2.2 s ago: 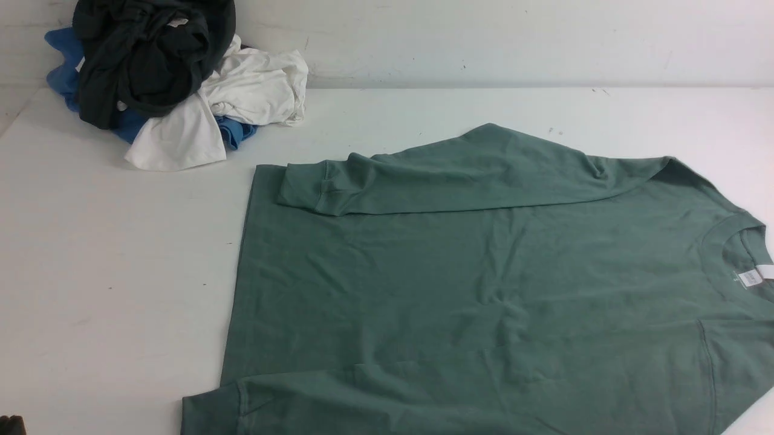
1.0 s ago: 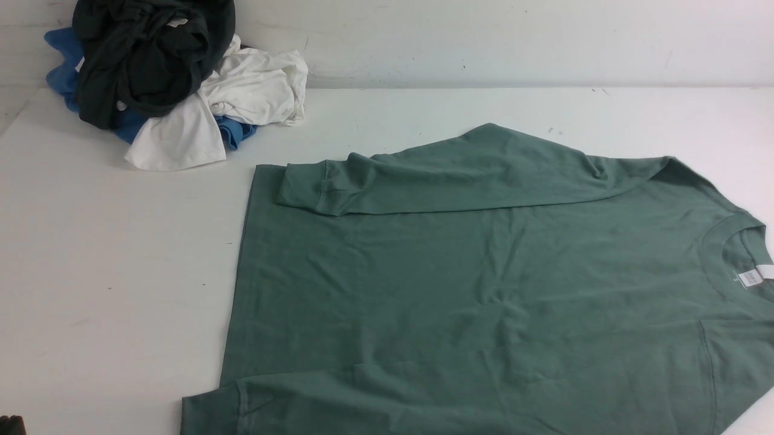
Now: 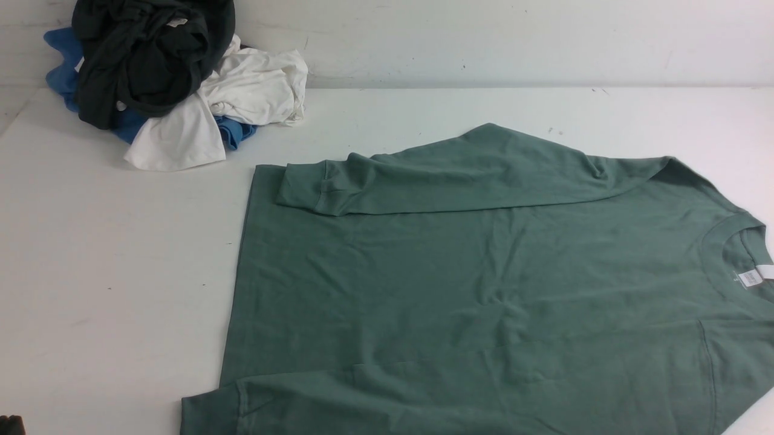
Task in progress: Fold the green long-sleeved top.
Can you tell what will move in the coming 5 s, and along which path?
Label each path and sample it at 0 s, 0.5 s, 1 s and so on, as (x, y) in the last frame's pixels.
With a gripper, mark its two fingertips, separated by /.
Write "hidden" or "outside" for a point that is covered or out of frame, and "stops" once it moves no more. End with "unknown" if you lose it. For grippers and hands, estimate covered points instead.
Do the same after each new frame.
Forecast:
robot's left gripper: (15, 431)/(15, 431) (81, 410)/(81, 410) (64, 376)/(64, 376) (50, 317)/(50, 317) (140, 364)/(146, 368) (163, 379)/(203, 402) (174, 392)/(199, 417) (189, 415)/(195, 420) (182, 383)/(184, 385) (193, 332)/(195, 335) (190, 333)/(193, 335)
robot's right gripper: outside outside outside outside (708, 383)/(708, 383) (721, 389)/(721, 389) (714, 396)/(714, 396) (707, 404)/(707, 404) (707, 400)/(707, 400) (716, 335)/(716, 335) (667, 314)/(681, 310)

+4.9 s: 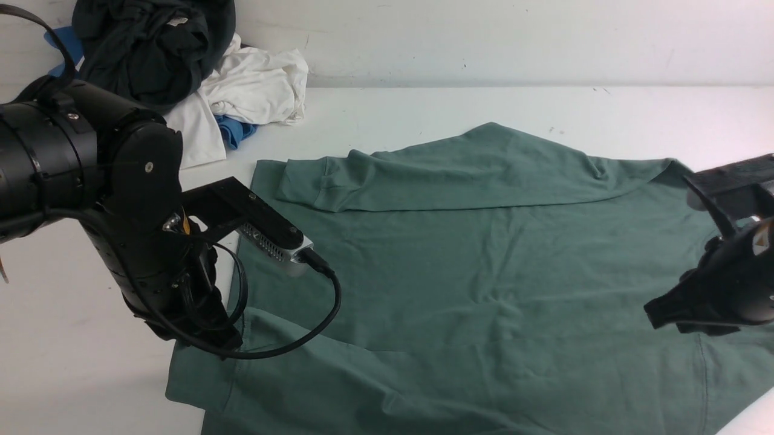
robot's left gripper: (190, 333)/(193, 335) (190, 332)/(193, 335) (191, 331)/(194, 333) (192, 330)/(194, 332) (197, 299)/(199, 301) (239, 200)/(242, 203) (267, 164)/(270, 166) (371, 63)/(373, 65) (270, 193)/(272, 194) (256, 248)/(260, 251) (223, 204)/(254, 217)
robot's right gripper: (684, 320)/(690, 318) (634, 298)/(669, 287) (625, 351)/(657, 339) (635, 346)/(640, 345) (666, 303)/(666, 303) (684, 304)/(698, 302) (708, 270)/(730, 267) (731, 224)/(763, 219) (750, 227)/outside (748, 224)/outside (744, 211)/outside

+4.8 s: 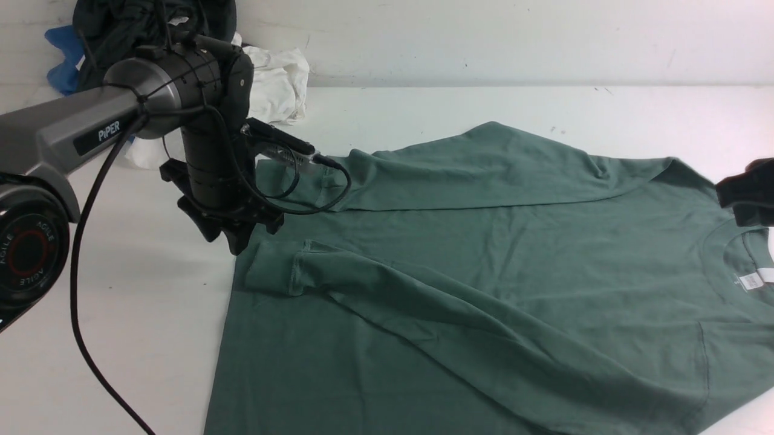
green long-sleeved top: (485, 294) (485, 294) (485, 294) (484, 293) (484, 291) (479, 291) (477, 302) (476, 304) (476, 304) (478, 305) (467, 311)
robot's left gripper: (220, 237)/(241, 248) (273, 179)/(304, 185) (284, 183)/(313, 186) (293, 186)/(300, 187) (302, 144)/(303, 144) (285, 93)/(286, 93) (245, 261)/(246, 261) (217, 293)/(251, 308) outside outside outside
robot's right gripper: (745, 215)/outside (742, 208)/outside (742, 208)/outside (738, 209)/(773, 204) (737, 204)/(772, 200) (736, 190)/(772, 186) (723, 193)/(757, 190) (698, 229)/(735, 226) (643, 319)/(680, 294) (709, 430)/(745, 395) (716, 429)/(752, 393)

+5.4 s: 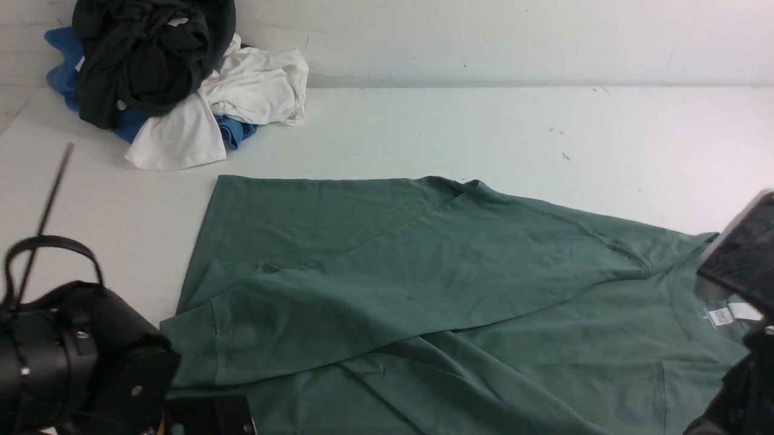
green long-sleeved top: (450, 318) (452, 318) (453, 319) (440, 302) (432, 280) (435, 262) (438, 243) (442, 240) (447, 241) stops
robot's left gripper: outside outside outside outside (158, 243)/(159, 245) (187, 155)/(188, 157) (206, 154)/(207, 156) (231, 181)/(235, 188) (219, 127)/(245, 147) (245, 196)/(249, 200) (253, 212)/(253, 212)
robot's right gripper: outside/(739, 390) outside outside (656, 416)/(656, 411) (656, 245)/(657, 241) (603, 198)/(604, 195) (565, 179)/(566, 176) (562, 191)/(566, 185) (558, 171)/(584, 153) (501, 199)/(515, 187) (471, 192)/(472, 191)

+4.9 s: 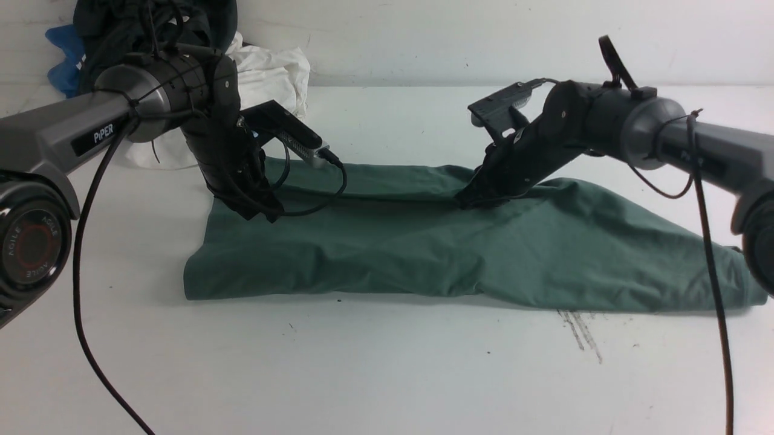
green long-sleeved top: (450, 242) (447, 236) (449, 236) (450, 236) (451, 236) (460, 237) (474, 237) (512, 240) (547, 228) (519, 230) (503, 239)
robot's left gripper: (253, 212)/(253, 212) (254, 208)/(254, 208) (257, 210)/(257, 210) (269, 216)/(269, 216) (269, 217)/(269, 217) (269, 217)/(269, 217) (269, 217)/(269, 217) (254, 185)/(254, 185) (243, 160)/(243, 160) stops
robot's right gripper: (472, 198)/(474, 196) (477, 167)/(479, 167) (649, 77)/(678, 75) (712, 233)/(754, 238) (707, 266)/(753, 274) (738, 251)/outside (714, 272)/(750, 278) outside (703, 20)/(708, 19) (454, 111)/(457, 111) (375, 149)/(406, 150)

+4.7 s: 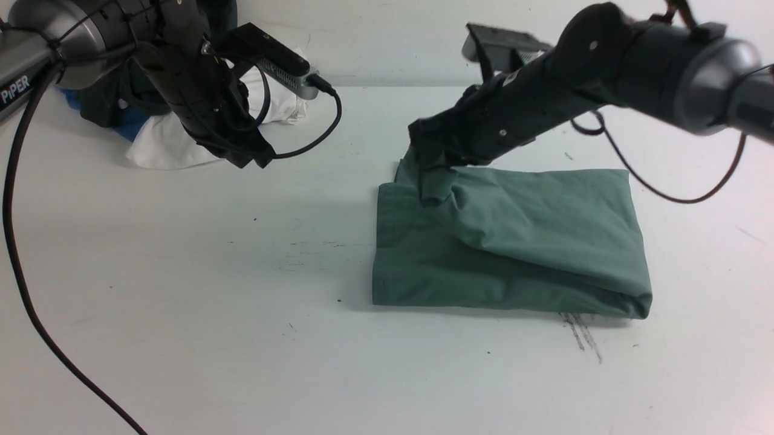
green long-sleeved top: (509, 240) (499, 237) (488, 234) (478, 231) (452, 224) (445, 222) stops
robot's left gripper: (248, 159)/(248, 159) (290, 161)/(290, 161) (412, 237)/(412, 237) (366, 247)/(366, 247) (321, 161)/(321, 161) outside outside outside outside stops
robot's right gripper: (418, 159)/(424, 159) (413, 92)/(452, 85) (584, 217)/(585, 217) (534, 237)/(534, 237) (506, 143)/(506, 143) outside outside outside outside outside outside

